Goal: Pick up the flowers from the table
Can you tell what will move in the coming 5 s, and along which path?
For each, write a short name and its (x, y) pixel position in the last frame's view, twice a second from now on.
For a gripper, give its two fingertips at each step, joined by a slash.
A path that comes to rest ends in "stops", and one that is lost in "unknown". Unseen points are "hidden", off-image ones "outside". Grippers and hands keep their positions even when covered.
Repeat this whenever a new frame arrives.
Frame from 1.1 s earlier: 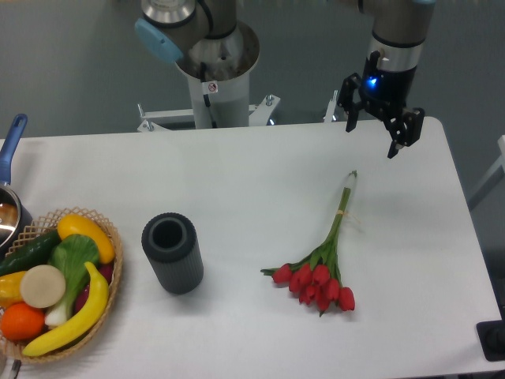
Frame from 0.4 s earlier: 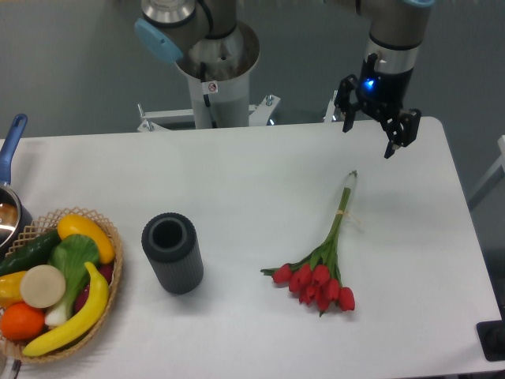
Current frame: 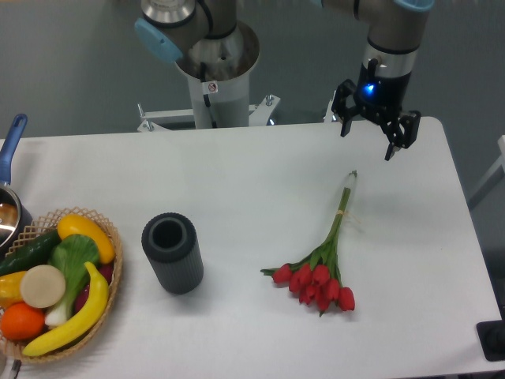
gripper: (387, 157)/(347, 135) (383, 167)/(341, 148) (380, 185)/(337, 170) (375, 212)/(333, 197) (360, 234)/(322, 216) (347, 240)/(310, 222) (345, 244)/(308, 227) (340, 245)/(314, 233) (335, 243)/(319, 236) (335, 242)/(323, 236) (339, 237)/(329, 232)

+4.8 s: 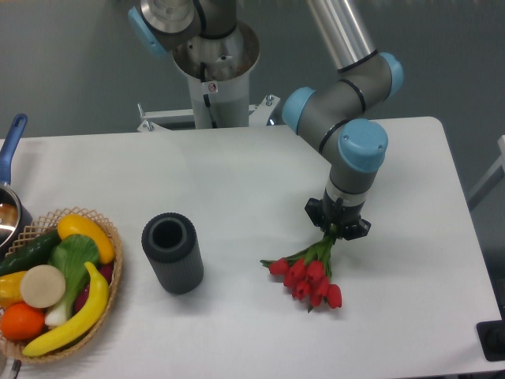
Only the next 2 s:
bouquet of red tulips: (318, 256) (320, 250) (303, 240) (298, 220) (307, 210)
gripper: (333, 240)/(324, 236) (341, 233)/(331, 229) (322, 225)/(310, 220) (312, 210)/(299, 205) (320, 207)/(306, 202)

